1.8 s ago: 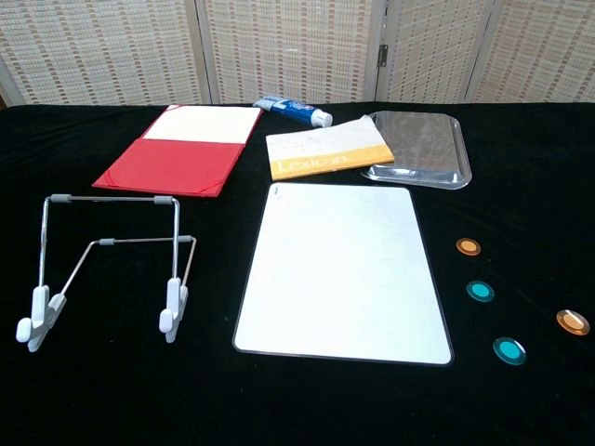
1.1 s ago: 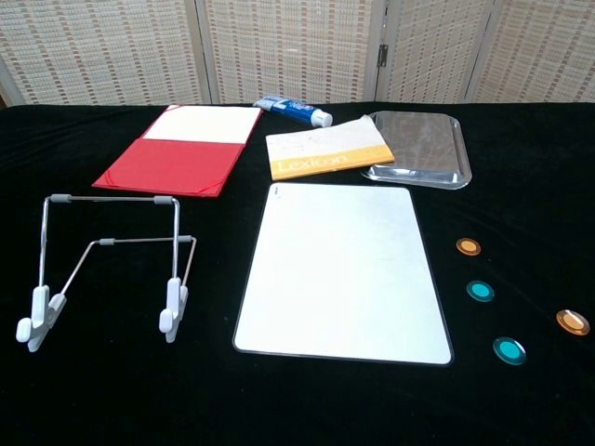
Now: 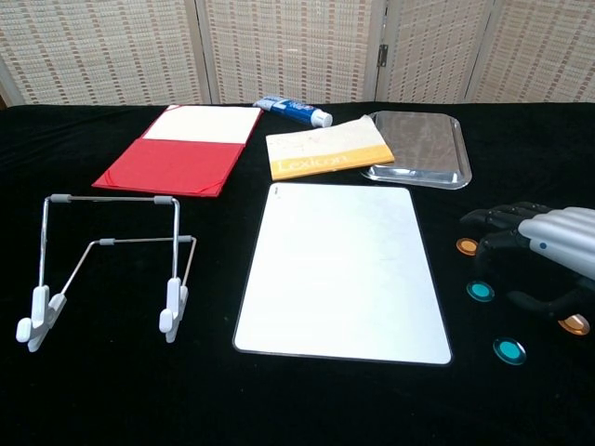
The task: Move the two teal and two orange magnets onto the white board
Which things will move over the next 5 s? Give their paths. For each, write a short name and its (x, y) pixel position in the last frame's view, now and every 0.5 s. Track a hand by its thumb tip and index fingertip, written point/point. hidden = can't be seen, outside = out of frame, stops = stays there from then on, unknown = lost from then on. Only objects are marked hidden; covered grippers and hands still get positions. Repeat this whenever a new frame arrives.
teal round magnet: (481, 291) (481, 291) (481, 291) (479, 290) (441, 272) (360, 274) (320, 293) stops
five-fingered robot hand: (510, 296)/(479, 272) (499, 303)/(472, 282) (495, 301)/(469, 281) (492, 300)/(469, 281) (453, 282)/(428, 263) (373, 284)/(348, 266) (358, 282)/(297, 223) (485, 319)/(432, 275) (551, 350)/(504, 318) (534, 365)/(492, 336) (528, 364)/(492, 338)

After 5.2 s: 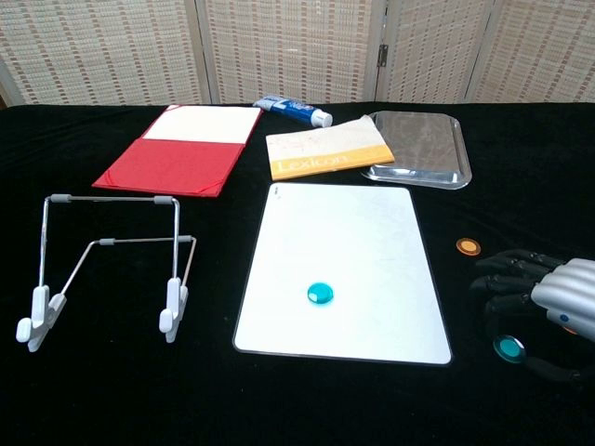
teal round magnet: (509, 348) (447, 288) (356, 284) (358, 289) (355, 297) stops
orange round magnet: (573, 322) (573, 322) (573, 322) hidden hidden (573, 322) (573, 322) (573, 323) (568, 318) (509, 281) (377, 231)
five-fingered robot hand: (526, 361)/(494, 337) (461, 300)/(430, 280) (369, 295)/(342, 277) (370, 299)/(344, 282) (370, 299)/(331, 270) (476, 283)/(430, 245) (567, 311)/(522, 276) (593, 338)/(560, 310) (587, 331)/(554, 306) (525, 294)/(493, 271) (388, 242)/(365, 224)

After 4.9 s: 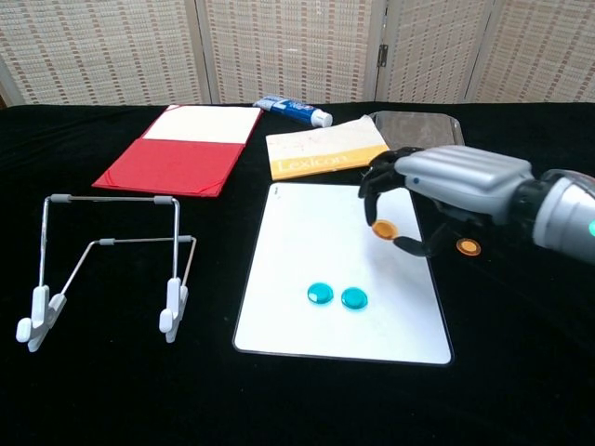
orange round magnet: (385, 230) (346, 236) (319, 235) (313, 245) stops
orange round magnet: (469, 246) hidden hidden hidden (469, 246) (469, 246) (469, 247) (459, 241) (411, 234) (352, 238) (348, 242)
five-fingered robot hand: (396, 241)/(372, 223) (357, 247)/(335, 230) (329, 244)/(310, 230) (328, 242)/(293, 206) (455, 222)/(427, 198) (473, 244)/(447, 221) (482, 257)/(459, 237) (470, 251)/(448, 234) (420, 244)/(398, 227) (361, 248)/(341, 232) (357, 251)/(337, 236)

